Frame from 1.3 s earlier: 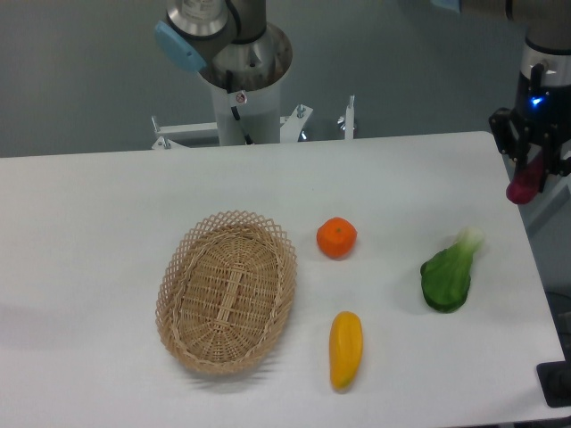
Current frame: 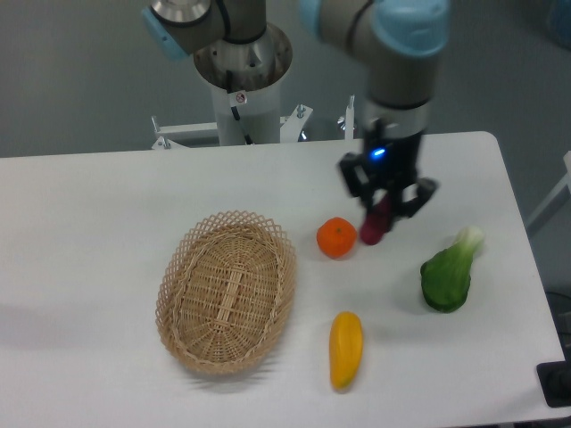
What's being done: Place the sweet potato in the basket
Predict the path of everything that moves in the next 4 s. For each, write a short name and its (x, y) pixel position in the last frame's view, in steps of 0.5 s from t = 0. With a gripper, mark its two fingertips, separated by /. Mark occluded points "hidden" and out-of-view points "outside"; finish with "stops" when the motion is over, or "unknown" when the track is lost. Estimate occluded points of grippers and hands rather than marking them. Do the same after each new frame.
purple sweet potato: (378, 219) (277, 265) (247, 285) (232, 289) (226, 289) stops
gripper: (390, 225)/(374, 219) (286, 271)/(270, 266) (262, 290)/(245, 284) (246, 299)/(230, 293) (232, 295)/(217, 288) (263, 292)/(222, 276) (309, 292)/(259, 282) (425, 268)/(364, 261) (486, 224)/(426, 201)

